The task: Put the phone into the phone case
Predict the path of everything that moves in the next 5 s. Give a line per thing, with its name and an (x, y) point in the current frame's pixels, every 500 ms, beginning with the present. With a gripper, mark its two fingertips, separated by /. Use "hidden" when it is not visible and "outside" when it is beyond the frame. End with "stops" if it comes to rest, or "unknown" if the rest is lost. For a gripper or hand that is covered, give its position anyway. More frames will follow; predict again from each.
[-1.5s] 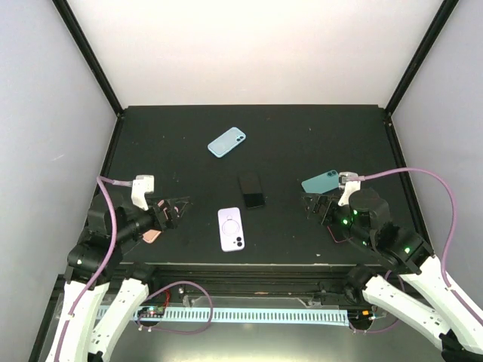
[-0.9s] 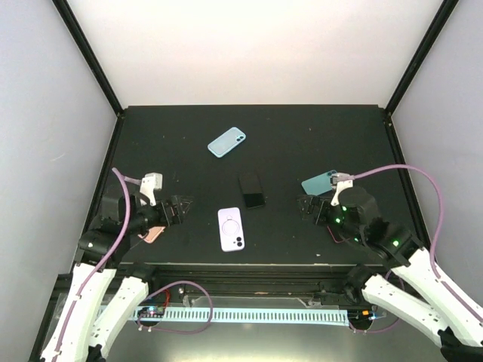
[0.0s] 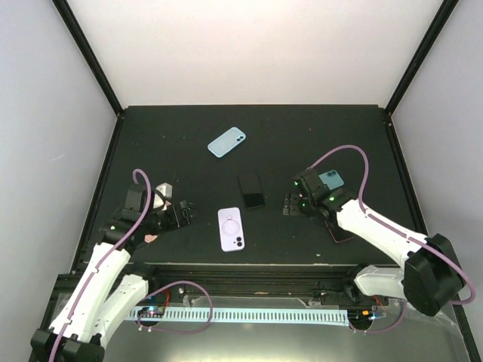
lavender phone case: (231, 229) (231, 229) (231, 229) (231, 229) (234, 230) (239, 228) (238, 213) (241, 224) (236, 224) (230, 224) (211, 214)
robot's left gripper: (176, 220)/(198, 211) (169, 220)/(192, 209) (151, 222)/(173, 206) (145, 222)/(167, 205) (145, 222)/(168, 205) (163, 220)/(183, 208) (200, 216)/(209, 210) (213, 217)/(213, 211) (217, 220)/(216, 216) (216, 217)/(216, 217) (217, 207)/(217, 206)
robot's right gripper: (283, 204)/(305, 206) (237, 221)/(258, 219) (221, 225)/(244, 222) (220, 226)/(244, 222) (220, 229)/(242, 224) (233, 230)/(252, 222) (230, 226)/(244, 207) (232, 237)/(240, 213) (226, 238)/(234, 213) (224, 238)/(231, 213) (241, 220)/(262, 194)

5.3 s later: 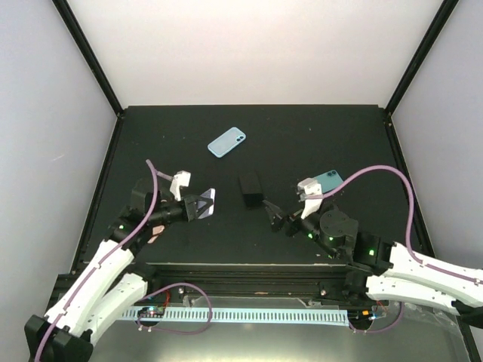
lavender phone case: (204, 204) (219, 218) (225, 227) (225, 227) (225, 227) (225, 227) (226, 226) (231, 223) (235, 221) (233, 226) (232, 229)
black phone: (251, 189) (251, 189) (251, 189) (251, 189) (251, 189) (251, 189) (251, 189) (252, 190) (256, 197) (254, 211) (255, 220)
robot's left gripper: (212, 202)/(212, 202) (229, 220)/(229, 220) (226, 221)/(241, 222) (193, 223)/(218, 218) (188, 230)/(211, 224) (196, 226)/(217, 222) (199, 223)/(218, 219) (204, 221)/(222, 218) (209, 219)/(226, 217) (209, 218)/(226, 216) (208, 225)/(223, 222)
robot's right gripper: (263, 202)/(290, 188) (277, 204)/(305, 196) (281, 202)/(310, 196) (269, 199)/(291, 195) (248, 196)/(265, 192) (240, 192)/(259, 188) (243, 195)/(264, 189) (245, 194)/(263, 189) (249, 203)/(267, 198) (245, 218)/(263, 211) (250, 228)/(268, 222)

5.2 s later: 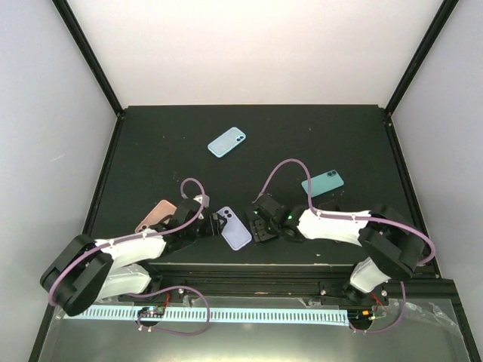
black phone: (259, 223) (248, 222) (231, 222) (232, 224) (232, 224) (232, 224) (233, 224) (233, 225) (232, 226) stops
robot's left gripper: (212, 223)/(226, 221) (214, 214)/(230, 211) (197, 213)/(211, 206) (201, 223)/(214, 216) (210, 222)/(217, 218) (215, 221)/(219, 219) (218, 222)/(221, 220) (219, 220)/(221, 218) (219, 221)/(222, 219) (215, 226)/(221, 222) (212, 230)/(221, 226)
robot's right gripper: (253, 229)/(270, 223) (244, 229)/(260, 223) (228, 230)/(242, 221) (225, 232)/(239, 224) (225, 232)/(239, 223) (225, 231)/(239, 223) (225, 228)/(242, 219) (241, 227)/(256, 222) (239, 231)/(248, 231) (237, 237)/(244, 237) (238, 234)/(244, 235)

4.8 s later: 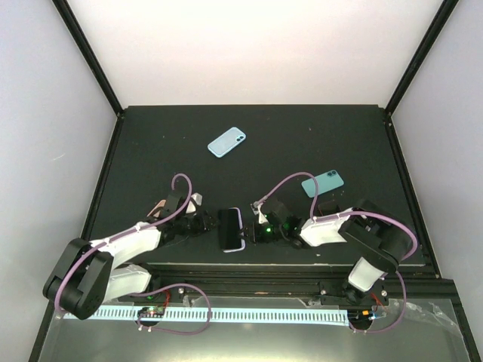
lavender phone case: (232, 230) (232, 230) (232, 230) (233, 231) (233, 231) (233, 230) (231, 229) (233, 230) (234, 224) (231, 220) (230, 218)
black phone: (229, 229) (229, 229) (231, 229) (232, 230) (232, 230) (232, 229) (229, 229) (230, 230) (231, 224) (230, 220) (230, 218)
robot's left gripper: (210, 227)/(220, 222) (215, 233)/(221, 231) (221, 233)/(223, 232) (219, 234)/(224, 231) (218, 236)/(223, 234) (222, 234)/(224, 234) (220, 235)/(223, 234) (221, 235)/(224, 234) (217, 226)/(227, 220) (211, 211)/(217, 208) (215, 205)/(211, 205)
robot's right gripper: (238, 234)/(244, 235) (238, 234)/(243, 235) (238, 235)/(243, 236) (242, 234)/(247, 235) (240, 232)/(246, 233) (238, 230)/(244, 232) (237, 228)/(241, 230) (235, 232)/(238, 234) (238, 231)/(240, 231) (237, 228)/(238, 228) (240, 224)/(240, 224)

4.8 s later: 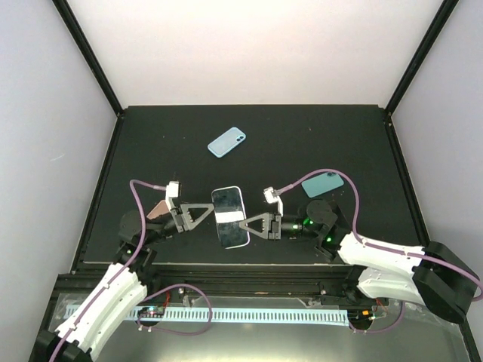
lavender phone case: (231, 217) (229, 220) (228, 222) (228, 221) (233, 211) (240, 201) (239, 201) (239, 202) (239, 202) (240, 205) (243, 208)
black phone: (230, 217) (228, 220) (227, 222) (228, 221) (233, 211) (240, 201) (239, 201) (239, 202) (239, 202) (240, 205) (243, 208)
robot's left gripper: (215, 205)/(213, 205) (213, 204)/(210, 204) (214, 205)/(213, 205) (215, 208)/(215, 207) (217, 213)/(217, 210) (221, 219)/(221, 215) (227, 223)/(227, 220) (227, 222)/(227, 222) (227, 223)/(227, 222) (227, 226)/(227, 225) (226, 227)/(227, 227)
robot's right gripper: (239, 224)/(239, 224) (239, 225)/(239, 225) (236, 229)/(236, 229) (236, 229)/(237, 229) (240, 217)/(240, 217) (246, 208)/(246, 208) (245, 206)/(246, 207) (245, 208)/(245, 209) (243, 209)/(245, 210) (246, 195)/(249, 197) (248, 190)/(249, 191)

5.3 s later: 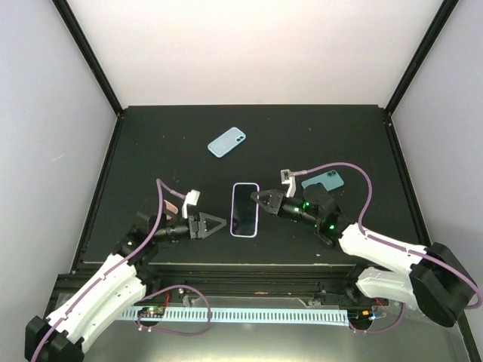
lavender phone case: (244, 210) (247, 225) (247, 222) (250, 224) stops
black phone: (244, 210) (247, 225) (247, 222) stops
pink phone case: (157, 222) (157, 222) (157, 222) (157, 222) (157, 222) (157, 222) (157, 222) (157, 222) (160, 219) (176, 214) (195, 213)
robot's left gripper: (221, 224)/(226, 222) (212, 226)/(224, 223) (209, 226)/(224, 223) (208, 225)/(223, 222) (186, 218)/(205, 205) (164, 197)/(175, 185) (163, 208)/(171, 199) (166, 209)/(172, 202) (171, 204)/(172, 204) (196, 200)/(197, 200) (226, 218)/(226, 219)
robot's right gripper: (252, 195)/(253, 195) (250, 210)/(251, 210) (250, 207)/(251, 208) (253, 206)/(264, 209) (259, 199)/(277, 202) (266, 202)/(284, 205) (270, 203)/(289, 205) (271, 203)/(290, 205) (270, 204)/(290, 206) (274, 201)/(294, 203) (281, 202)/(304, 203)

